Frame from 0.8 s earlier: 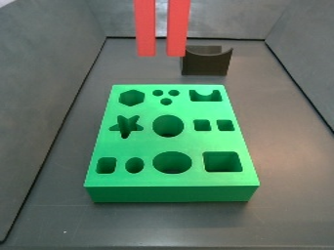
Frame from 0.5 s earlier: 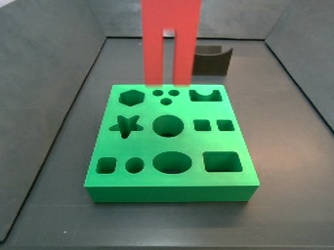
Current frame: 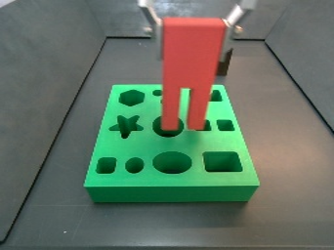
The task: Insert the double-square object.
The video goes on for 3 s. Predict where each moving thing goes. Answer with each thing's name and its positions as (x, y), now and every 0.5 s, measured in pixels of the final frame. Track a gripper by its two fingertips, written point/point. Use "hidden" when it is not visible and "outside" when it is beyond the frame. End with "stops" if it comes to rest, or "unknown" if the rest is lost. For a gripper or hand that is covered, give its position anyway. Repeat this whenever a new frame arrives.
red double-square peg: (188, 74) (199, 78) (211, 80) (224, 80) (224, 79) (220, 91) (223, 111)
robot gripper: (159, 58)/(222, 60) (172, 63)/(232, 64) (186, 67)/(243, 66) (198, 67)/(256, 65) (199, 67)/(256, 65) (195, 78)/(250, 77) (200, 99)/(252, 100)

